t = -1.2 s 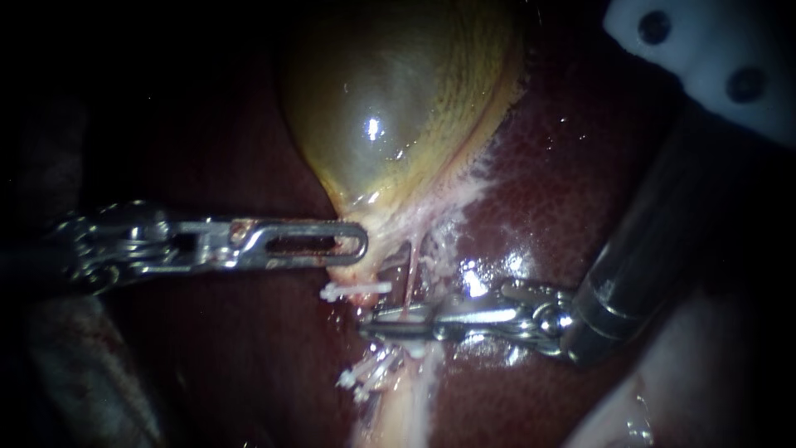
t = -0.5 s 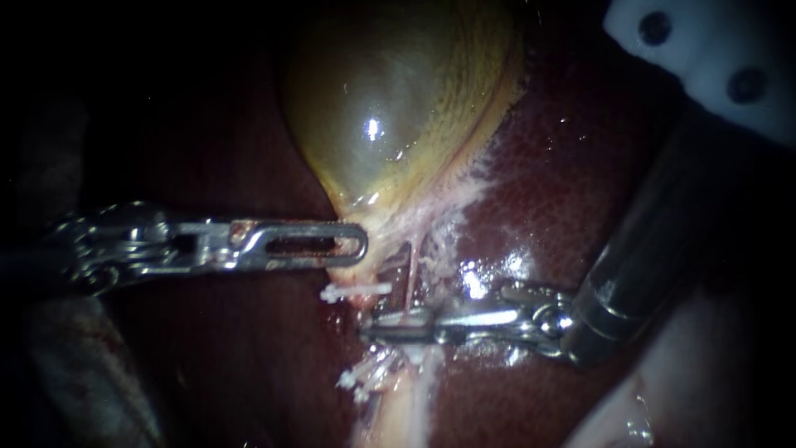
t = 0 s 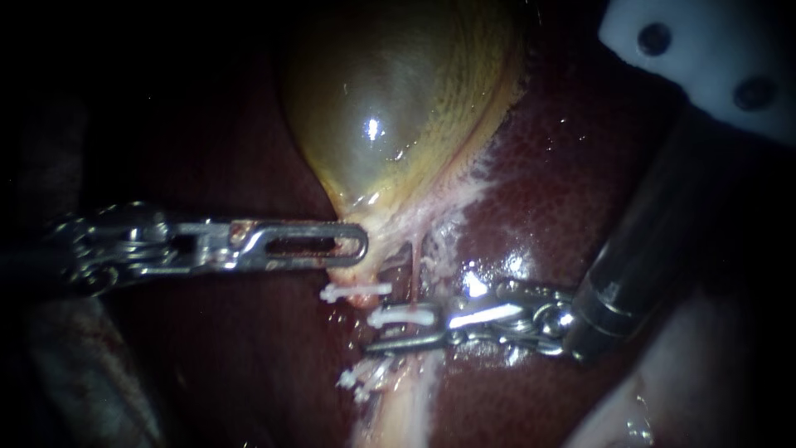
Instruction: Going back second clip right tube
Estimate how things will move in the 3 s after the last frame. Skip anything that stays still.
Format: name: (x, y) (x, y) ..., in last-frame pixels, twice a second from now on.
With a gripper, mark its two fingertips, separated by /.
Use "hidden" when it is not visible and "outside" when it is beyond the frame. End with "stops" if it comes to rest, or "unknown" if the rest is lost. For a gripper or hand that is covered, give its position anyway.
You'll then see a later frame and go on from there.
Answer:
white surgical clip: (356, 291) (356, 291) (356, 291) (359, 290) (372, 291) (384, 294) (391, 297)
left gripper: (367, 244)/(362, 238) (367, 245)/(362, 239) (367, 245)/(362, 239) (370, 243)/(365, 237) (384, 242)/(379, 236) (394, 245)/(389, 238) (398, 248)/(393, 241)
right gripper: (372, 309)/(366, 348) (378, 289)/(374, 336) (399, 273)/(408, 330) (459, 264)/(469, 319) (500, 263)/(508, 319) (498, 262)/(503, 318) (476, 260)/(480, 316)

